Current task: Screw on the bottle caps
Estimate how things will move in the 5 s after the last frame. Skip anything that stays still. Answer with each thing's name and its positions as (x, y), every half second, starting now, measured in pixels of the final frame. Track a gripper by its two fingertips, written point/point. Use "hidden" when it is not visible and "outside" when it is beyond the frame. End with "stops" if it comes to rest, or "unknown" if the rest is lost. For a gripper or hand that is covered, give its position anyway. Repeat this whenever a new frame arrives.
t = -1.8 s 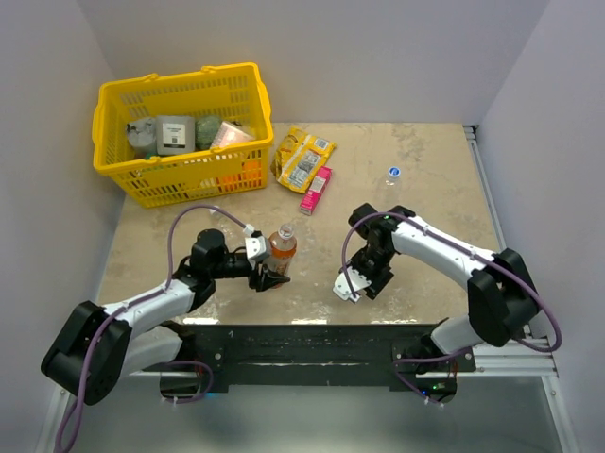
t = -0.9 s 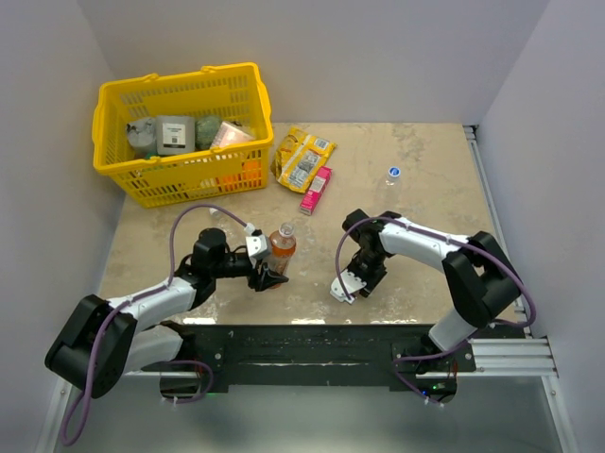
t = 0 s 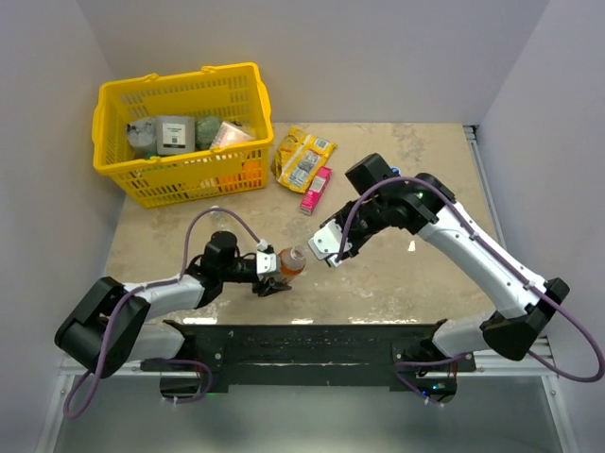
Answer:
orange drink bottle: (289, 265) (292, 271) hidden hidden hidden (293, 272) (294, 266) (291, 255) (289, 245) stops
robot's left gripper: (291, 269)/(292, 287) (297, 268)/(297, 287) (299, 266)/(299, 285) (297, 266)/(298, 284) (297, 267)/(298, 286) (297, 267)/(298, 286) (293, 264)/(296, 282) (287, 258)/(294, 274) (286, 248)/(295, 263) (282, 240)/(294, 252) (283, 240)/(295, 252)
robot's right gripper: (334, 241)/(327, 231) (315, 251)/(308, 241) (307, 269)/(299, 259) (309, 264)/(301, 254) (310, 264)/(302, 254) (307, 262)/(300, 252) (303, 260)/(297, 250) (295, 244)/(294, 234) (289, 232)/(291, 222) (285, 219)/(288, 209) (307, 229)/(317, 189)

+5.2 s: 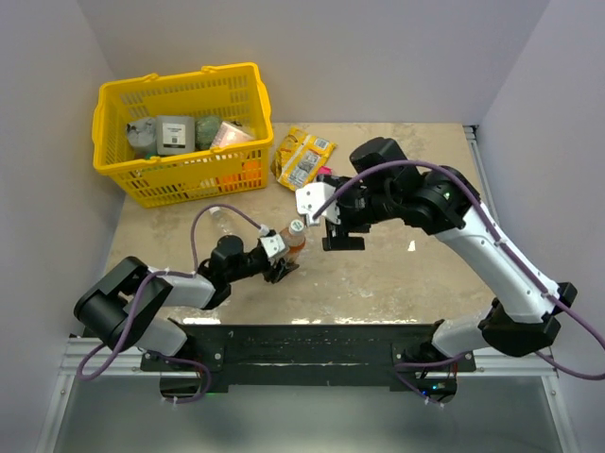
orange drink bottle: (291, 243) hidden hidden hidden (297, 258) (294, 246) hidden hidden hidden hidden (291, 257)
robot's left gripper: (291, 249)/(299, 264) (299, 260)/(301, 277) (300, 256)/(302, 274) (300, 258)/(301, 276) (299, 253)/(302, 271) (285, 240)/(292, 255) (289, 243)/(296, 258) (297, 252)/(300, 270) stops
robot's right gripper: (329, 239)/(325, 202) (314, 263)/(295, 241) (316, 264)/(302, 249) (318, 259)/(306, 246) (317, 252)/(310, 242) (311, 241)/(312, 230) (334, 231)/(329, 201) (322, 263)/(301, 238) (325, 263)/(305, 238) (317, 261)/(301, 233) (301, 249)/(288, 222)

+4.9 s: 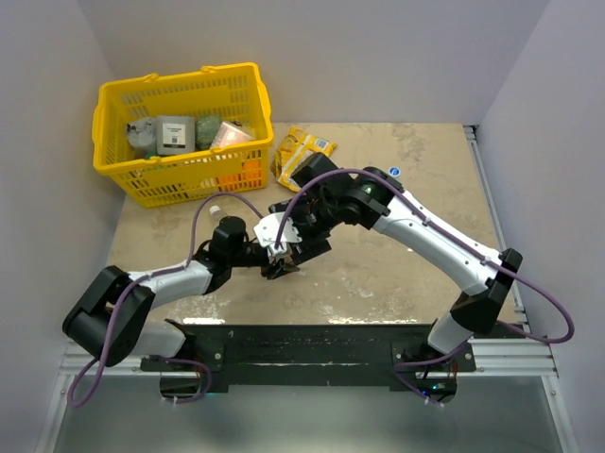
orange drink bottle: (291, 258) (292, 256) (294, 252) (285, 232) (293, 240) (294, 260) hidden (295, 230) (299, 233) (301, 245) (301, 245)
white bottle cap: hidden hidden hidden hidden (308, 234) hidden hidden (312, 222) (319, 222) hidden hidden
robot's left gripper: (297, 251)/(299, 268) (297, 250)/(299, 267) (297, 248)/(299, 266) (274, 228)/(284, 242) (289, 240)/(294, 257) (296, 253)/(296, 270) (296, 250)/(297, 267) (269, 225)/(276, 240) (286, 238)/(290, 255) (295, 245)/(296, 263) (295, 243)/(296, 261)
robot's right gripper: (300, 251)/(286, 223) (305, 244)/(295, 221) (308, 240)/(302, 228) (300, 227)/(303, 216) (331, 229)/(328, 199) (320, 254)/(306, 233) (312, 244)/(309, 239) (313, 224)/(316, 221) (338, 227)/(336, 196) (330, 254)/(319, 232) (321, 244)/(316, 232)

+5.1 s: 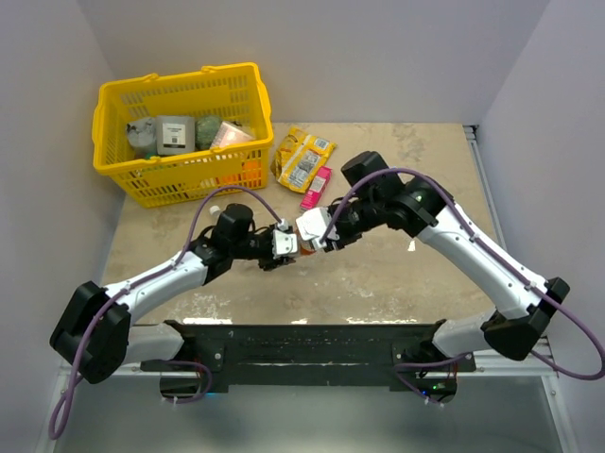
orange drink bottle: (301, 244) (298, 218) (317, 211) (338, 209) stops
white bottle cap: hidden (305, 202) hidden hidden hidden hidden (345, 186) stops
clear plastic bottle with blue-topped cap: (232, 240) (232, 240) (232, 240) (232, 240) (232, 240) (232, 240) (232, 240) (235, 237) (242, 226) (268, 207) (279, 199)
robot's left gripper: (294, 242)/(296, 260) (283, 218)/(301, 242) (277, 227)/(296, 253) (242, 205)/(271, 220) (218, 209)/(251, 214) (215, 221)/(247, 223) (203, 230)/(235, 227) (215, 234)/(243, 227) (233, 231)/(248, 229) (269, 209)/(282, 221) (275, 209)/(289, 222)
robot's right gripper: (319, 243)/(315, 231) (302, 201)/(306, 191) (330, 195)/(334, 184) (339, 193)/(343, 184) (338, 192)/(342, 183) (338, 194)/(346, 178) (334, 196)/(349, 168) (329, 171)/(348, 139) (337, 172)/(357, 139) (304, 177)/(323, 150) (287, 177)/(303, 161)

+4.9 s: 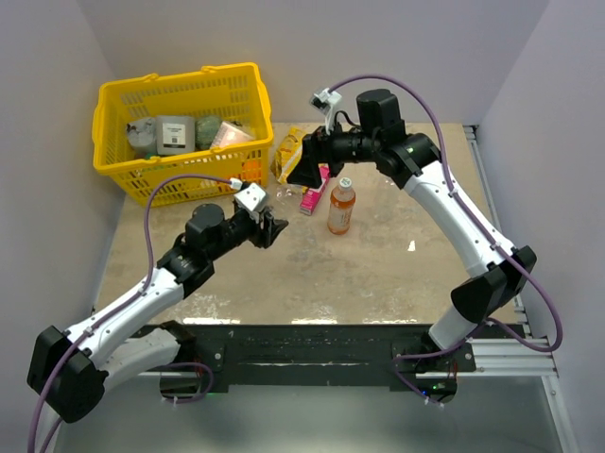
clear plastic bottle with blue-topped cap: (279, 200) (279, 194) (278, 193) (281, 189) (288, 207) (293, 219) (294, 223) (271, 225) (248, 233) hidden hidden
robot's left gripper: (274, 209)/(287, 221) (274, 200)/(289, 212) (274, 200)/(289, 212) (264, 203)/(291, 224) (204, 207)/(237, 220) (196, 207)/(231, 215) (197, 207)/(231, 216) (199, 209)/(233, 217) (215, 226)/(246, 233) (143, 170)/(179, 163) (137, 183)/(174, 174)
robot's right gripper: (288, 179)/(305, 161) (290, 180)/(301, 169) (290, 176)/(295, 170) (290, 173)/(295, 165) (296, 194)/(300, 185) (294, 202)/(298, 193) (292, 209)/(296, 199) (288, 219)/(299, 190) (288, 218)/(300, 188) (250, 234)/(248, 198) (241, 257)/(234, 228)

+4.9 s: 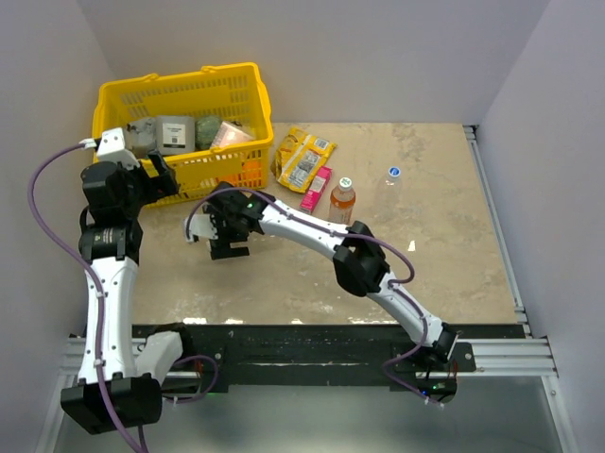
orange drink bottle: (341, 207) (341, 207) (341, 207) (341, 207) (341, 207) (341, 207) (341, 207) (341, 207) (338, 207) (295, 205) (268, 233)
white bottle cap: (345, 183) (345, 183) (345, 183) (345, 183) (345, 183) (345, 183) (345, 183) (345, 183) (340, 184) (269, 198) (231, 230)
clear plastic bottle with blue-topped cap: hidden (248, 237) (337, 201) (433, 162) (457, 159) (441, 163) (417, 173) (403, 176) (395, 174) (324, 162) (298, 195)
robot's left gripper: (136, 179)/(172, 170) (143, 187)/(178, 178) (181, 167)/(214, 170) (214, 141)/(244, 152) (220, 143)/(249, 158) (368, 100)/(378, 129) (406, 131)/(408, 162) (407, 137)/(412, 161) (409, 146)/(410, 155) (331, 114)/(336, 123) (307, 149)/(312, 159)
robot's right gripper: (233, 252)/(227, 221) (236, 250)/(233, 234) (315, 115)/(330, 97) (422, 154)/(443, 151) (438, 168)/(457, 168) (428, 157)/(451, 147) (403, 173)/(421, 161) (389, 179)/(406, 165) (386, 179)/(402, 165) (389, 202)/(422, 168) (384, 196)/(415, 170)

